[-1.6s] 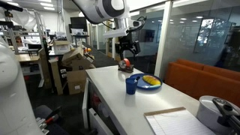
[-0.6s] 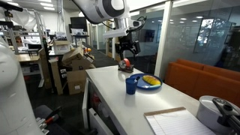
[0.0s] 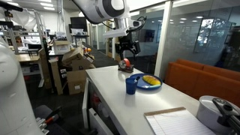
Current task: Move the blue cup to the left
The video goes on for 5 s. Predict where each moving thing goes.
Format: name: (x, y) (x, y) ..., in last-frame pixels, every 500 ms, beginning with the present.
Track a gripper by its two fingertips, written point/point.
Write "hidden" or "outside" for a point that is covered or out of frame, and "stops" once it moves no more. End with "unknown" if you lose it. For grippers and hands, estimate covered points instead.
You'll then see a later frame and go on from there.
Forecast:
gripper: (136, 60)/(123, 60) (135, 60)/(123, 60) (136, 59)/(123, 58) (135, 60)/(123, 60) (135, 67)/(123, 66) (133, 76)/(121, 74) (131, 78)/(120, 76) (129, 79)/(117, 76) (130, 80)/(118, 77) (132, 81)/(119, 78) (133, 83)/(121, 80)

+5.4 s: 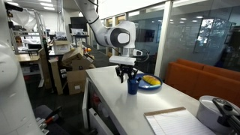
blue cup: (133, 86) (132, 82) (134, 72) (127, 61) (118, 56) (110, 58) (106, 63) (106, 69) (105, 72) (103, 73) (100, 74)
black marker: (136, 84) (134, 79) (136, 69) (131, 58) (122, 53) (113, 55) (109, 60) (109, 67) (108, 70) (106, 70) (103, 71)
gripper: (130, 84)/(122, 83) (127, 84)/(126, 84) (130, 71)/(129, 71) (125, 61)/(124, 61) (114, 56)/(114, 56) (106, 57)/(105, 57) (103, 63)/(102, 63) (103, 69)/(102, 69) (102, 73)/(102, 73) (96, 73)/(95, 73) (96, 74)/(95, 74)

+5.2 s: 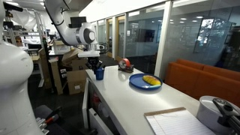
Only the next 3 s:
blue cup: (99, 74) (101, 74) (102, 74) (104, 74) (107, 74) stops
black marker: (102, 71) (103, 71) (104, 72) (106, 71) stops
gripper: (96, 74)/(95, 74) (97, 75)/(93, 75) (99, 74)/(90, 75) (113, 54)/(103, 55) (117, 48)/(107, 49) (124, 49)/(115, 50) (124, 49)/(115, 50)

